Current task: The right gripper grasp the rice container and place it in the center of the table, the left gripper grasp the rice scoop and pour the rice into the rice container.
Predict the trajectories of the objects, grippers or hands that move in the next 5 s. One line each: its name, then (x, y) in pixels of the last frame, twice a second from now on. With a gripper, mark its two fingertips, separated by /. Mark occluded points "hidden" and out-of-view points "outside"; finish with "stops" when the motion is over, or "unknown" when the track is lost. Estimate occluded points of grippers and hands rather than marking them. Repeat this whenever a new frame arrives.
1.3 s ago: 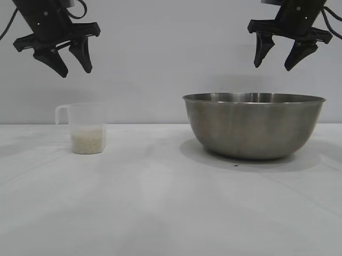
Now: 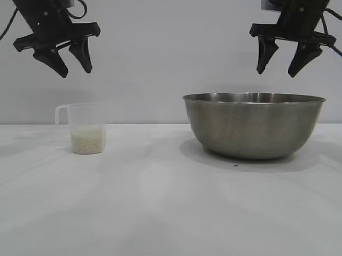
stainless steel bowl: (254, 125) (254, 125) (254, 125) (254, 125) (245, 121) (214, 116) (195, 121) (194, 131) stops
right gripper: (260, 73)/(292, 76) (271, 90)/(300, 93) (281, 106)/(308, 110) (292, 123)/(316, 127) (294, 116)/(302, 119) (267, 109)/(273, 111) (249, 113)/(255, 115) (236, 126)/(258, 131) (231, 112)/(271, 119) (264, 78)/(297, 81) (320, 56)/(341, 59)

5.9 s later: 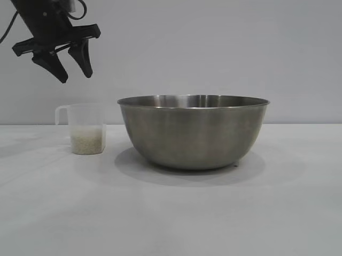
left gripper: (64, 82)/(89, 77) (64, 83)/(89, 77) (64, 83)/(89, 77) (60, 75)/(85, 71) (56, 67)/(81, 63) (51, 58)/(76, 55) (30, 51)/(57, 47) (5, 43)/(35, 38) (0, 49)/(20, 44) outside outside

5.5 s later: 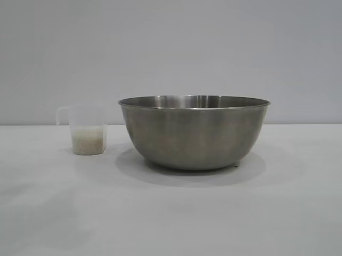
clear plastic measuring cup: (86, 129) (86, 129) (86, 129) (86, 129) (86, 129) (86, 129) (88, 129) (90, 129) (92, 128) (94, 128) (99, 114)
left gripper: outside (3, 117)/(27, 111) (18, 117)/(37, 109) (38, 117)/(50, 107) (54, 119)/(62, 107) (66, 123)/(73, 113) (73, 117)/(76, 113) (79, 113)/(80, 112) (85, 114)/(86, 112) (91, 116)/(92, 114) (97, 101)/(98, 99)

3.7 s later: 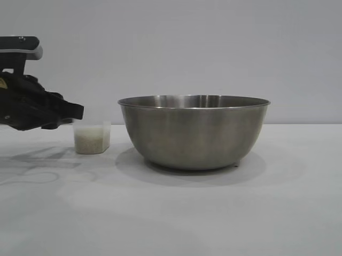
clear plastic measuring cup: (91, 129) (93, 128) (95, 128) (104, 94) (116, 49) (138, 35) (159, 13) (169, 24) (182, 36) (186, 42) (181, 45)
left gripper: (81, 113)/(83, 111) (87, 115)/(89, 113) (93, 116)/(95, 115) (100, 79)/(101, 76) (106, 29)/(107, 25) (135, 10)/(136, 6) (155, 0)/(156, 0) (171, 1)/(172, 0) (191, 7)/(192, 2) (203, 13)/(205, 6) (203, 15)/(206, 10)

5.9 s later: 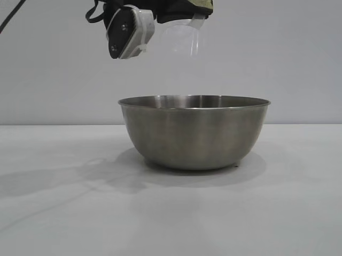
clear plastic measuring cup: (179, 46) (180, 34) (158, 32) (103, 46) (74, 88) (72, 123) (77, 129) (80, 131) stops
left gripper: (207, 15)/(211, 11) (195, 6)/(197, 4) (162, 9)/(164, 9) (99, 33)/(101, 30) (72, 74)/(74, 72) (69, 106)/(71, 105) (72, 115)/(74, 113) (65, 121)/(68, 116) (49, 122)/(55, 112) (41, 74)/(52, 69) (40, 36)/(56, 35)

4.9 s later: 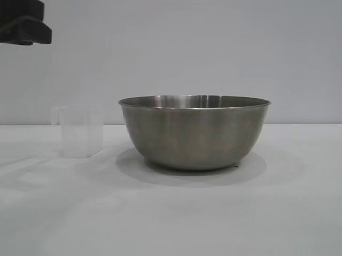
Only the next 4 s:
left gripper: (35, 37)/(50, 36) (46, 33)/(64, 34) outside outside outside outside outside outside outside

